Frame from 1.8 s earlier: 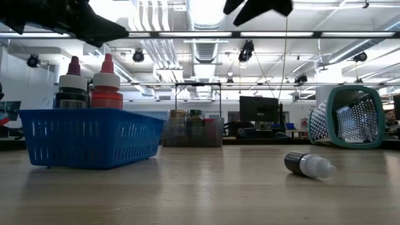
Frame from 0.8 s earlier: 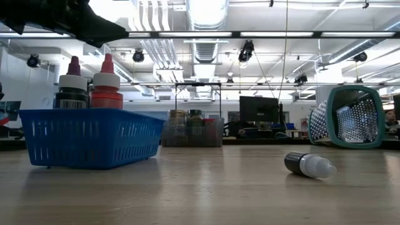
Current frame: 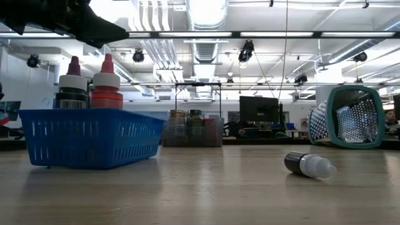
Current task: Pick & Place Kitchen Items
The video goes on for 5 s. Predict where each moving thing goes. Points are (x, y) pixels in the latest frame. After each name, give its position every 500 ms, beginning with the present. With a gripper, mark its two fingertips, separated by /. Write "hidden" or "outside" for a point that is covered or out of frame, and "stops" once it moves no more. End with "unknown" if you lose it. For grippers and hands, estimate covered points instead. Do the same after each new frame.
small dark dropper bottle with white cap: (309, 165) (309, 165) (309, 165) (308, 165) (305, 165) (295, 164) (291, 153) (282, 100) (274, 48) (263, 11) (242, 35)
robot's right gripper: outside (355, 50)/(365, 56) (337, 96)/(367, 106) (326, 166)/(355, 169) (310, 179)/(333, 181) (296, 173)/(320, 173) (294, 173)/(314, 169) (297, 168)/(302, 166) (296, 89)/(299, 88) (266, 2)/(268, 5) (242, 31)/(243, 33)

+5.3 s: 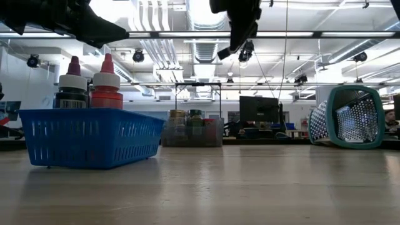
small dark dropper bottle with white cap: (229, 50) (208, 48) (217, 81) (208, 99) (199, 117) (189, 135) (192, 140) stops
robot's left gripper: (128, 36)/(125, 32) (129, 35)/(126, 31) (129, 40)/(127, 32) (128, 44)/(126, 36) (127, 47)/(125, 39) (128, 55)/(126, 48) (128, 57)/(127, 50) (128, 58)/(126, 51) (127, 60)/(125, 53) stops
robot's right gripper: (233, 49)/(234, 51) (212, 50)/(211, 49) (222, 78)/(219, 77) (205, 102)/(203, 101) (200, 124)/(197, 123) (194, 130)/(190, 130) (198, 136)/(192, 135) (200, 138)/(187, 136) (203, 135)/(183, 132) (214, 93)/(202, 87) (231, 47)/(231, 46)

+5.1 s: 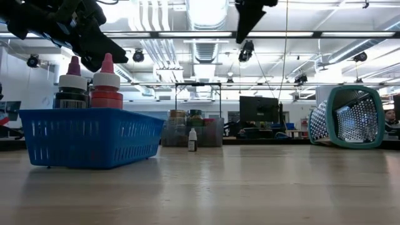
robot's left gripper: (127, 60)/(125, 54) (127, 59)/(125, 53) (127, 60)/(125, 54) (127, 60)/(125, 54) (127, 60)/(125, 54) (128, 60)/(125, 54) (127, 60)/(125, 54) (127, 60)/(125, 54) (131, 43)/(128, 37) (155, 47)/(153, 42) (176, 73)/(175, 69)
robot's right gripper: (238, 44)/(237, 44) (247, 58)/(247, 58) (254, 65)/(254, 65) (265, 62)/(265, 62) (271, 71)/(271, 71) (295, 64)/(295, 64) (298, 70)/(298, 70) stops

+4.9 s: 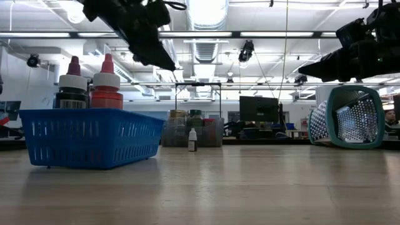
small dark dropper bottle with white cap: (193, 141) (193, 141) (193, 141) (193, 141) (193, 141) (193, 141) (185, 121) (177, 101) (171, 85) hidden hidden
robot's left gripper: (173, 69)/(171, 65) (184, 91)/(184, 88) (185, 107)/(185, 105) (188, 124)/(191, 123) (191, 131)/(194, 131) (191, 136)/(195, 135) (192, 136)/(194, 135) (191, 127)/(193, 126) (168, 68)/(167, 63) (133, 45)/(127, 39) (120, 75)/(112, 71)

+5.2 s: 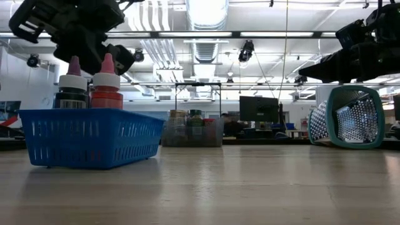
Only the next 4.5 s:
robot's left gripper: (116, 81)/(107, 78) (113, 97)/(103, 96) (117, 114)/(106, 113) (119, 133)/(107, 133) (120, 137)/(106, 137) (127, 116)/(105, 114) (142, 48)/(132, 46) (115, 29)/(112, 27) (103, 51)/(102, 49) (108, 71)/(107, 70)

